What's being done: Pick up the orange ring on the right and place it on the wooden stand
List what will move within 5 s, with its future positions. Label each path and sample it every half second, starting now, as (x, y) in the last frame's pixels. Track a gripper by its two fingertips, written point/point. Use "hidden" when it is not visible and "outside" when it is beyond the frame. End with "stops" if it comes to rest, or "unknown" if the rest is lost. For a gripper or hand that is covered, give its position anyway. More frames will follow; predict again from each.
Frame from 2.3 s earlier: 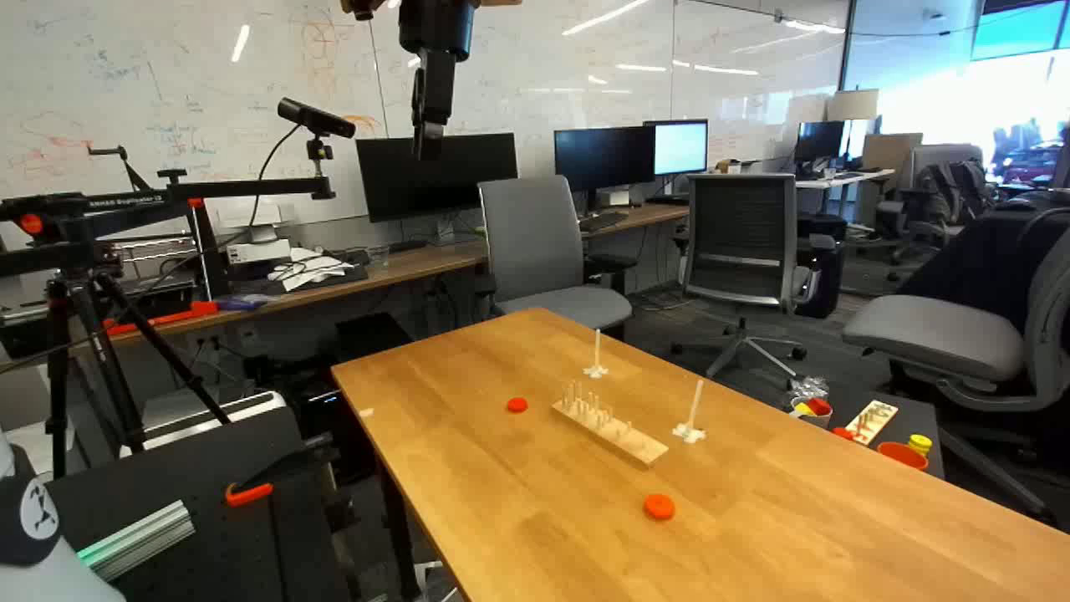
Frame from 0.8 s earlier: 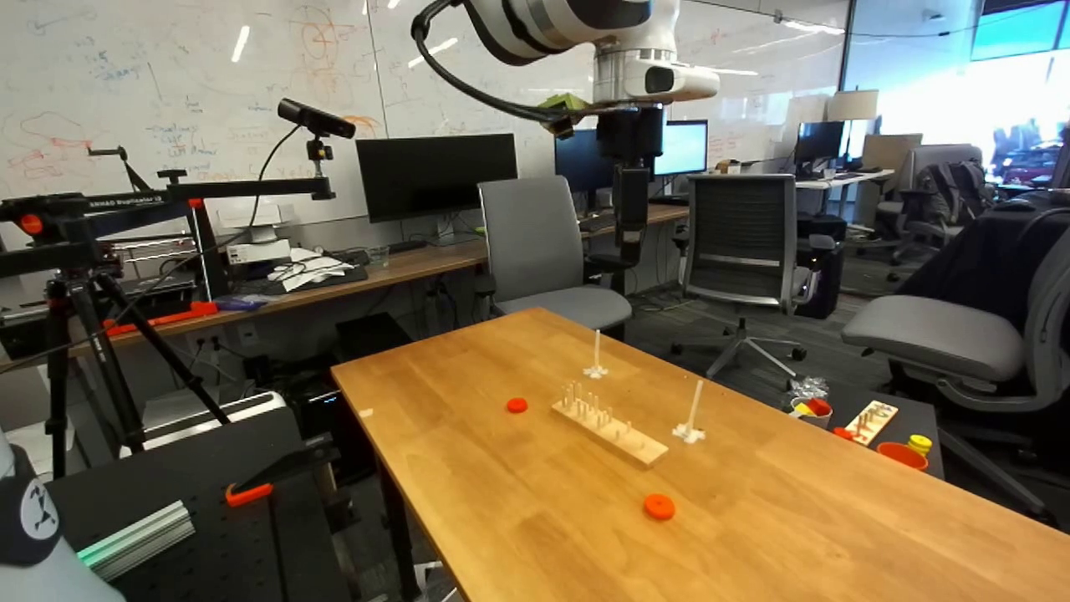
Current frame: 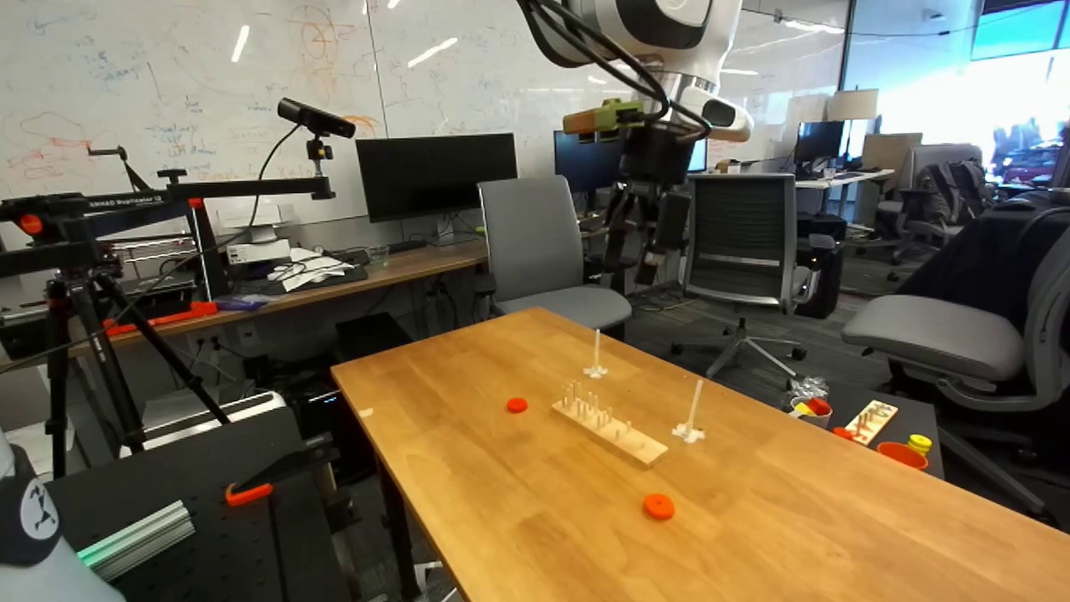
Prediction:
gripper: (644, 285)/(613, 268) (624, 278)/(581, 263) (638, 270)/(591, 262) (696, 346)/(650, 329) (735, 408)/(692, 385) (733, 427)/(690, 402) (684, 462)/(648, 437) (680, 491)/(646, 463) (680, 508)/(649, 477) (676, 511)/(649, 477) (683, 524)/(657, 487)

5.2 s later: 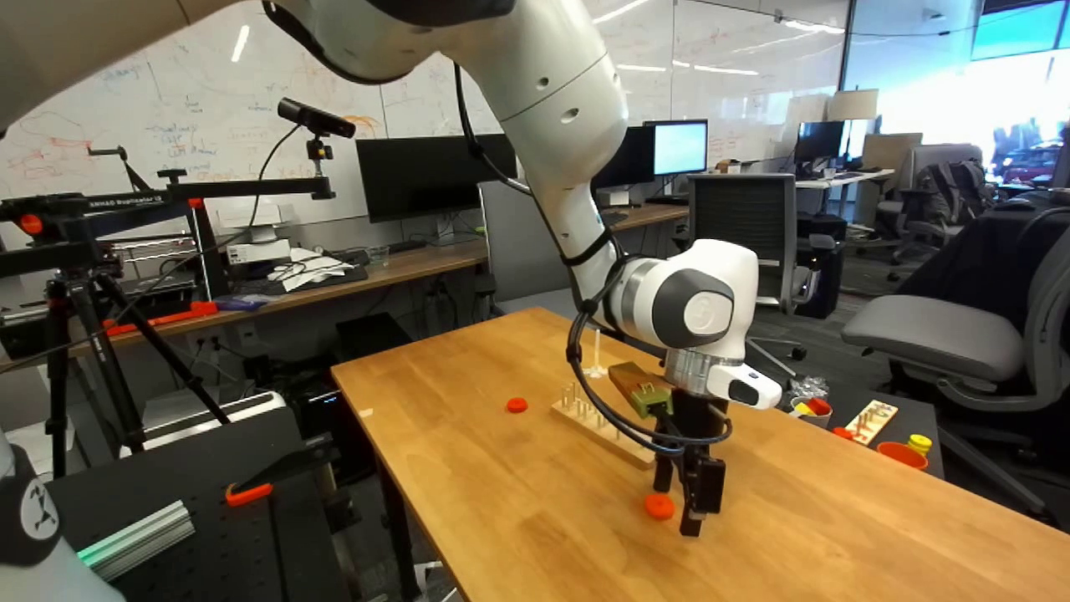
gripper: (689, 535)/(662, 495) (691, 540)/(665, 497) (689, 528)/(665, 485) (676, 517)/(655, 475) (672, 521)/(653, 479) (669, 523)/(651, 480) (658, 522)/(646, 490) (653, 525)/(644, 500) (658, 536)/(642, 490) (666, 542)/(650, 496) (660, 530)/(652, 509)

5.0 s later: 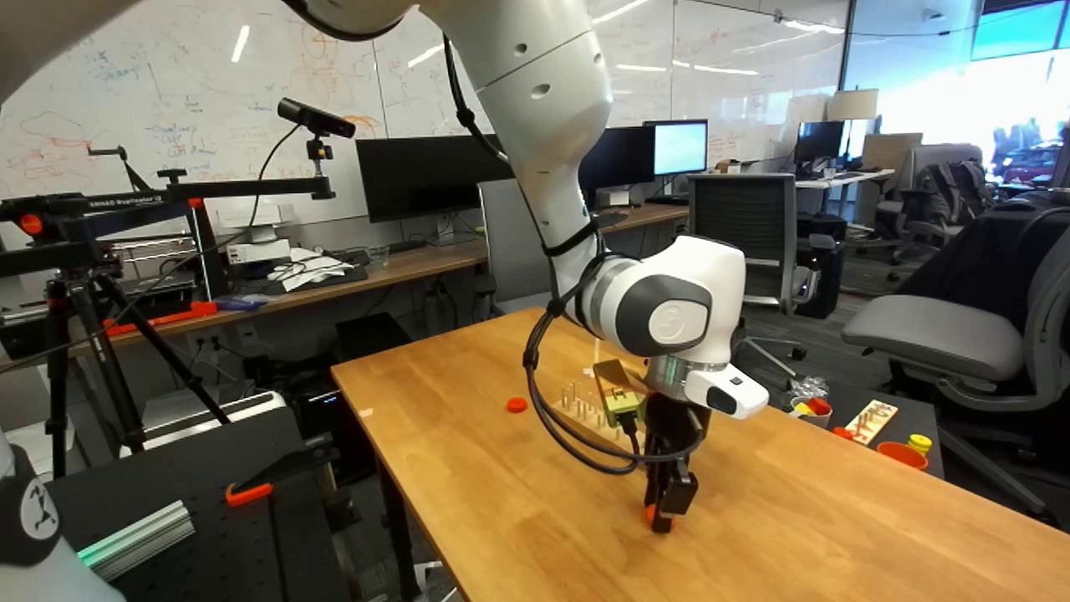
orange ring: (660, 515) (655, 494) (624, 450) (624, 430) (617, 424) (606, 425) (613, 419) (618, 419) (622, 420) stops
gripper: (660, 530)/(652, 509) (662, 518)/(653, 498) (632, 461)/(616, 448) (630, 433)/(610, 426) (628, 431)/(609, 424) (616, 430)/(598, 425) (622, 423)/(604, 418) (630, 419)/(612, 414) (633, 421)/(615, 416) stops

